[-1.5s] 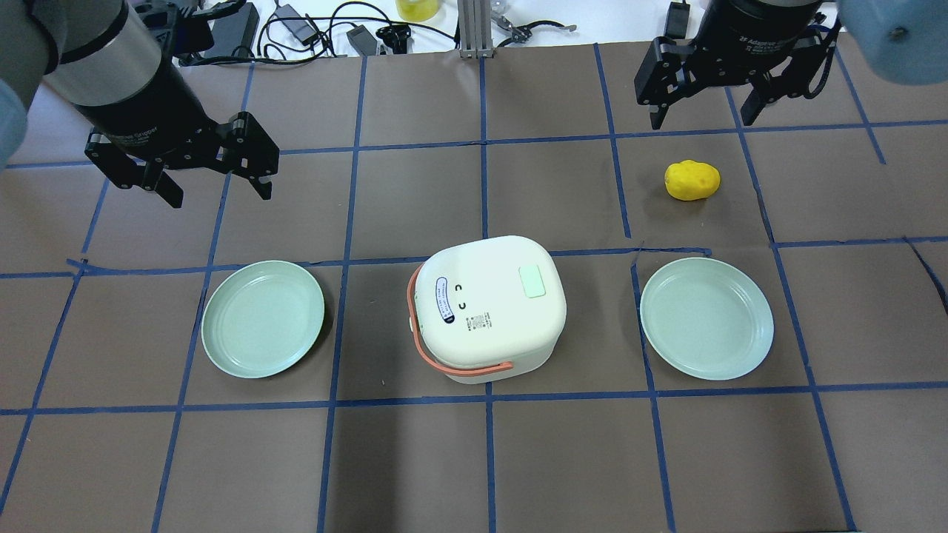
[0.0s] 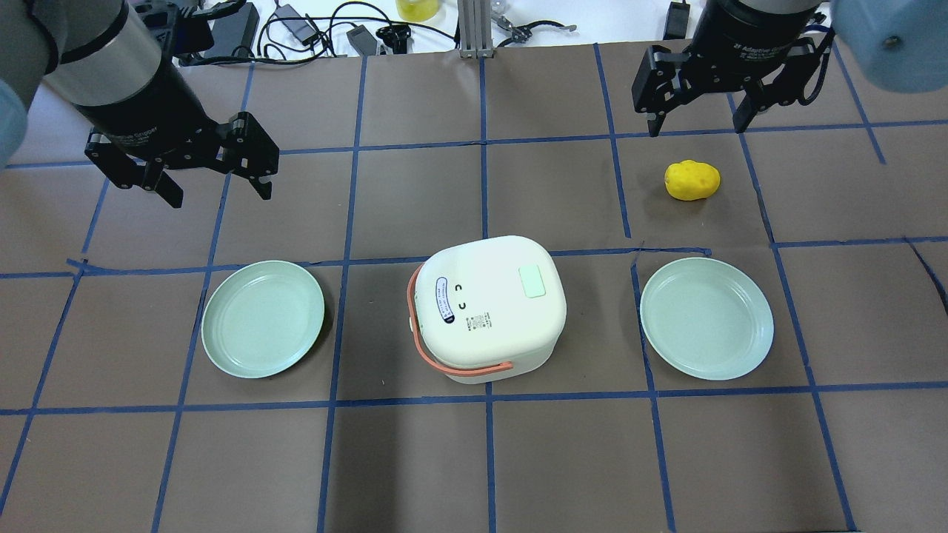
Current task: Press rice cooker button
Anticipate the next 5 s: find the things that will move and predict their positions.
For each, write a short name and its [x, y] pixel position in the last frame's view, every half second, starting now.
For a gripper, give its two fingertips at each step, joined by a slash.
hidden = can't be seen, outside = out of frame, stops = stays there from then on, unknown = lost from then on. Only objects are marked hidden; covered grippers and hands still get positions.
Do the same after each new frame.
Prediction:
robot's right gripper: [654, 130]/[733, 126] [630, 162]/[666, 161] [579, 235]/[579, 235] [553, 260]/[553, 260] [541, 275]/[541, 275] [534, 284]/[534, 284] [534, 287]/[534, 287] [529, 267]/[548, 264] [570, 179]/[646, 171] [649, 114]/[730, 108] [672, 100]/[754, 95]

